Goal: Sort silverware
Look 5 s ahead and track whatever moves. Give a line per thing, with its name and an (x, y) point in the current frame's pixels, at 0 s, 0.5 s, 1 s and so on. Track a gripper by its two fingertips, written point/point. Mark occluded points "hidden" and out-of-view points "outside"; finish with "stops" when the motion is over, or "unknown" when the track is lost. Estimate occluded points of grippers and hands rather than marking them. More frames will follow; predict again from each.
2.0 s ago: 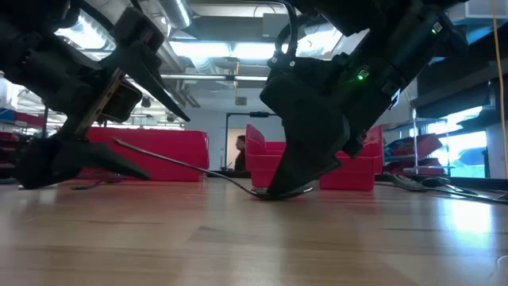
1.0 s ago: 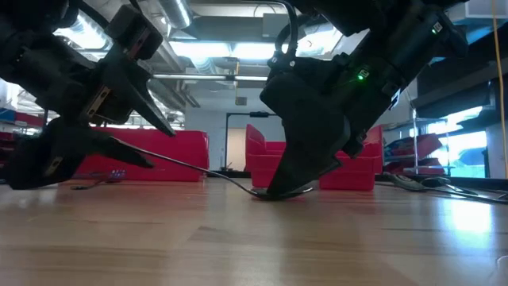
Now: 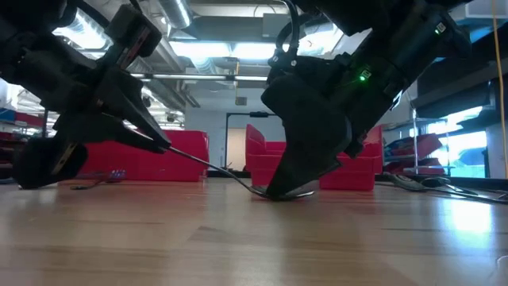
metal spoon: (227, 172) (229, 171) (237, 150) (253, 110) (259, 86) (239, 78) (241, 45) (262, 39) (272, 51) (282, 63) (292, 72)
robot's left gripper: (169, 152)/(171, 150) (173, 147)/(173, 147) (190, 119)/(190, 119) (201, 99)/(201, 99) (223, 79)/(223, 79) (216, 78)/(216, 78) (237, 42)/(237, 42) (250, 22)/(250, 22) (287, 31)/(287, 31) (285, 53)/(285, 53) (291, 61)/(291, 61)
robot's right gripper: (273, 201)/(273, 201) (261, 182)/(266, 181) (284, 134)/(286, 129) (300, 34)/(309, 33) (307, 25)/(318, 24) (329, 24)/(340, 24) (335, 24)/(346, 22) (351, 11)/(361, 9) (377, 21)/(386, 21) (396, 35)/(404, 36) (393, 43)/(403, 50)

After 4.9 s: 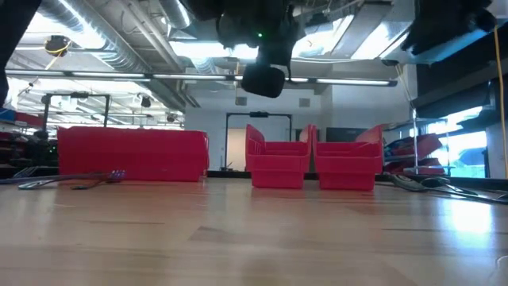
metal spoon: (288, 69) (301, 81) (300, 88) (293, 96) (288, 115) (281, 129) (278, 137) (278, 141) (277, 145) stops
robot's left gripper: (288, 59)/(288, 59) (298, 76)/(298, 76) (294, 78)/(294, 78) (289, 85)/(289, 85) (287, 97)/(287, 97) (278, 118)/(278, 118) (277, 121)/(277, 121) (277, 124)/(277, 124) (274, 126)/(274, 125) (274, 132)/(276, 124) (276, 126)/(279, 118)
robot's right gripper: (402, 49)/(410, 53) (373, 25)/(382, 35) (388, 33)/(397, 45) (391, 33)/(399, 45) (391, 33)/(399, 45) (391, 33)/(399, 46) (391, 36)/(400, 47) (395, 40)/(404, 50) (398, 45)/(406, 53) stops

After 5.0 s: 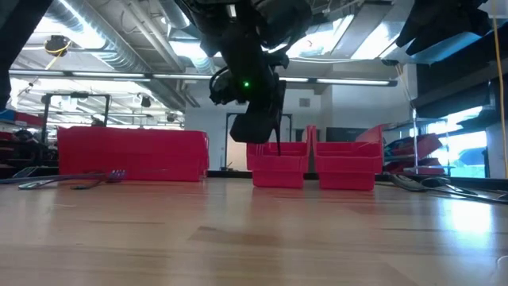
robot's left gripper: (276, 126)/(279, 118) (284, 132)/(286, 125) (282, 143)/(284, 136) (275, 150)/(278, 144) (275, 137)/(278, 130) (280, 140)/(283, 133) (281, 113)/(283, 109) (278, 53)/(278, 53) (288, 39)/(288, 39) (283, 42)/(283, 42) outside
robot's right gripper: (399, 47)/(407, 54) (400, 46)/(408, 54) (408, 46)/(415, 55) (408, 46)/(415, 55) (408, 46)/(415, 55) (408, 46)/(415, 55) (408, 45)/(415, 55) (407, 45)/(415, 55) (407, 45)/(414, 55) (391, 35)/(398, 46) outside/(372, 12)

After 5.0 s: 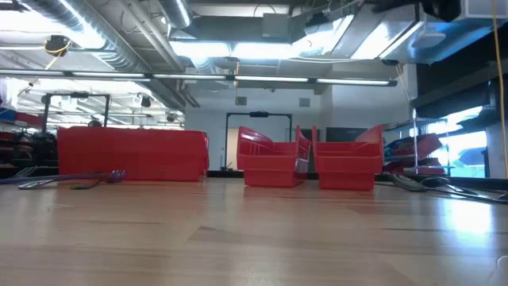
robot's left gripper: outside outside outside (125, 65)/(125, 65) (118, 70)/(118, 70) (96, 98)/(96, 98) stops
robot's right gripper: outside/(372, 12) (364, 3)/(371, 18) outside (213, 29)/(220, 38) (148, 87)/(153, 85) (127, 163)/(128, 137) (124, 175)/(125, 140) (144, 182)/(142, 150) (155, 188)/(149, 157) (158, 184)/(154, 163) (158, 183)/(156, 167)

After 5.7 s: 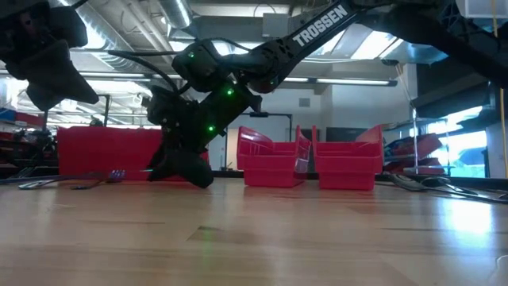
iridescent table knife: (67, 176) (67, 176) (70, 175) (77, 174) (85, 174) (84, 174) (84, 174) (84, 174) (84, 174) (83, 174) (83, 169)
robot's left gripper: (99, 101)/(99, 101) (99, 101)/(99, 101) (99, 101)/(99, 101) (99, 101)/(99, 101) (93, 115)/(91, 113) (70, 156)/(71, 154) (42, 171)/(38, 174) (53, 167)/(56, 173) (49, 179)/(48, 190) (46, 183)/(44, 188) (45, 186)/(44, 186)

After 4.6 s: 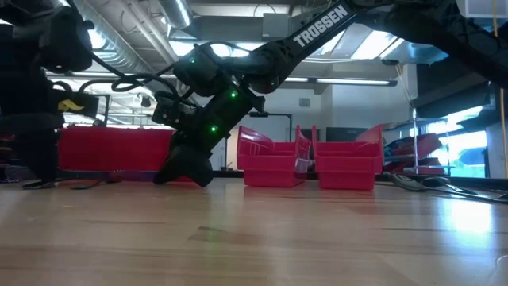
iridescent table knife: (83, 174) (83, 168) (83, 162) (83, 156) (129, 98) (176, 40) (255, 40) (309, 52) (325, 73) (324, 97) (324, 112)
robot's left gripper: (45, 183)/(44, 188) (44, 186)/(44, 186) (46, 186)/(46, 186) (56, 166)/(56, 166) (102, 97)/(102, 97) (170, 56)/(170, 56) (259, 51)/(259, 51) (316, 66)/(316, 66) (338, 94)/(338, 94) (334, 119)/(334, 119) (330, 118)/(330, 118)
robot's right gripper: (156, 183)/(156, 183) (157, 181)/(157, 181) (156, 147)/(162, 144) (157, 114)/(168, 112) (176, 28)/(189, 35) outside outside outside outside (389, 9)/(388, 11) (391, 18)/(391, 18)

